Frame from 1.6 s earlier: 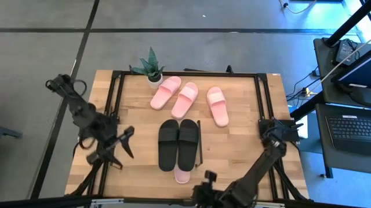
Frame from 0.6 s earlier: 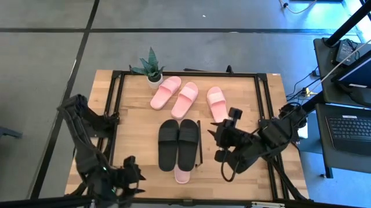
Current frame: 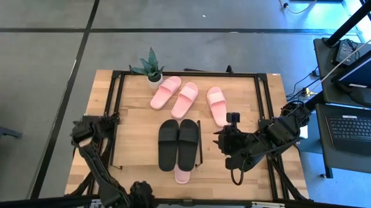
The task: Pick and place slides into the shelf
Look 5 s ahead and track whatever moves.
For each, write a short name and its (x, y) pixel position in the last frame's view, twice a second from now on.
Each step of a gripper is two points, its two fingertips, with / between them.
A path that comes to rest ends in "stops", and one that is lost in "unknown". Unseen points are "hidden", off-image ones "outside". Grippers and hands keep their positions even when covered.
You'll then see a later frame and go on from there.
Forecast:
robot's left gripper: (156, 197)/(160, 205) (153, 190)/(159, 196) (153, 185)/(160, 189) (158, 179)/(164, 183) (163, 175)/(169, 178) (176, 172)/(182, 176) (174, 176)/(180, 180) (166, 199)/(171, 206) (148, 178)/(153, 186) (135, 133)/(135, 143) (118, 100)/(115, 110)
robot's right gripper: (214, 141)/(214, 134) (214, 141)/(214, 134) (214, 141)/(214, 134) (214, 141)/(214, 134) (214, 141)/(214, 134) (214, 141)/(214, 134) (214, 141)/(215, 134) (214, 141)/(215, 134) (212, 138)/(213, 131) (207, 127)/(209, 121) (201, 112)/(204, 107)

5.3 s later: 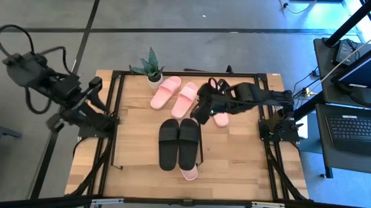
robot's left gripper: (110, 114)/(101, 125) (115, 107)/(106, 118) (144, 88)/(141, 98) (163, 80)/(160, 89) (164, 74)/(162, 82) (151, 77)/(151, 84) (149, 81)/(150, 88) stops
robot's right gripper: (198, 101)/(202, 96) (201, 86)/(205, 82) (202, 83)/(206, 78) (206, 83)/(210, 78) (214, 68)/(217, 63) (213, 66)/(214, 62) (217, 74)/(218, 70) (218, 85)/(218, 82) (215, 88)/(215, 87) (214, 87)/(216, 83) (216, 92)/(218, 87)

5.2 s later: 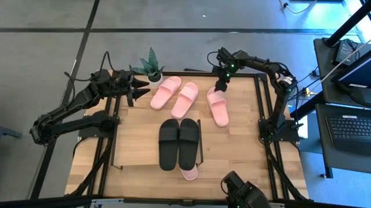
pink slide sandal: (217, 107) (218, 107) (218, 108) (219, 109) (219, 111) (216, 93) (200, 73) (175, 78) (162, 95) (157, 106) (155, 114)
robot's left gripper: (149, 83)/(150, 89) (149, 84)/(150, 89) (150, 86)/(150, 91) (150, 86)/(150, 91) (150, 86)/(150, 91) (150, 86)/(150, 91) (150, 86)/(150, 91) (150, 86)/(150, 91) (150, 91)/(149, 96) (150, 92)/(149, 98) (150, 95)/(148, 100)
robot's right gripper: (214, 91)/(216, 87) (214, 95)/(216, 92) (216, 100)/(218, 96) (216, 99)/(218, 96) (218, 99)/(218, 99) (218, 90)/(218, 90) (201, 60)/(201, 60) (176, 68)/(176, 68) (161, 90)/(161, 90) (154, 105)/(154, 105) (153, 114)/(153, 114)

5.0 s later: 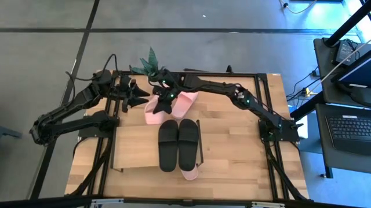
pink slide sandal: (155, 114) (155, 116) (154, 117) (154, 117) (154, 117) (154, 117) (153, 118) (153, 119) (153, 122) (154, 126) (156, 129)
robot's left gripper: (150, 95)/(148, 100) (149, 93)/(150, 98) (145, 93)/(148, 97) (146, 96)/(148, 98) (148, 98)/(151, 102) (151, 102)/(152, 107) (151, 104)/(152, 105) (151, 105)/(151, 106) (151, 106)/(152, 107) (154, 110)/(154, 111) (157, 114)/(157, 114)
robot's right gripper: (153, 114)/(153, 114) (152, 114)/(152, 113) (151, 114)/(151, 114) (150, 114)/(150, 114) (150, 114)/(150, 114) (150, 114)/(150, 114) (150, 114)/(150, 113) (150, 110)/(149, 106) (161, 94)/(160, 88) (169, 84)/(168, 76) (173, 83)/(173, 75)

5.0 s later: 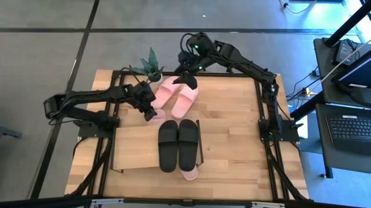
pink slide sandal: (156, 129) (158, 133) (159, 138) (159, 138) (160, 139) stops
robot's left gripper: (157, 114)/(157, 114) (158, 118)/(158, 119) (158, 121)/(158, 122) (158, 120)/(159, 122) (158, 121)/(160, 124) (158, 119)/(159, 123) (156, 114)/(158, 118) (153, 109)/(154, 115) (151, 122)/(150, 128) (143, 129)/(140, 135) (134, 139)/(129, 145)
robot's right gripper: (173, 83)/(173, 75) (174, 83)/(174, 74) (174, 83)/(174, 74) (174, 82)/(174, 73) (174, 82)/(174, 73) (174, 82)/(174, 73) (174, 82)/(174, 73) (193, 78)/(194, 67) (200, 96)/(201, 86) (209, 126)/(213, 116) (210, 180)/(214, 170)

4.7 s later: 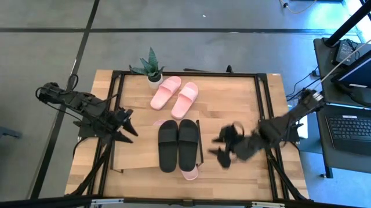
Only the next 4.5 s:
pink slide sandal: (186, 158) (186, 158) (186, 158) (184, 153) (180, 147) stops
black slide sandal: (188, 145) (188, 145) (188, 145) (187, 144) (185, 140) (184, 138) stops
robot's left gripper: (138, 136)/(133, 142) (133, 139)/(128, 145) (133, 139)/(128, 145) (133, 139)/(128, 145) (133, 139)/(128, 145) (133, 140)/(128, 146) (126, 150)/(119, 155) (112, 166)/(107, 169) (115, 169)/(116, 169) (124, 169)/(124, 169)
robot's right gripper: (208, 151)/(212, 142) (204, 187)/(210, 179) (192, 187)/(199, 180) (185, 179)/(193, 173) (178, 173)/(185, 166) (175, 175)/(181, 168) (181, 181)/(188, 172) (201, 170)/(209, 160) (200, 161)/(205, 150) (202, 143)/(205, 131)

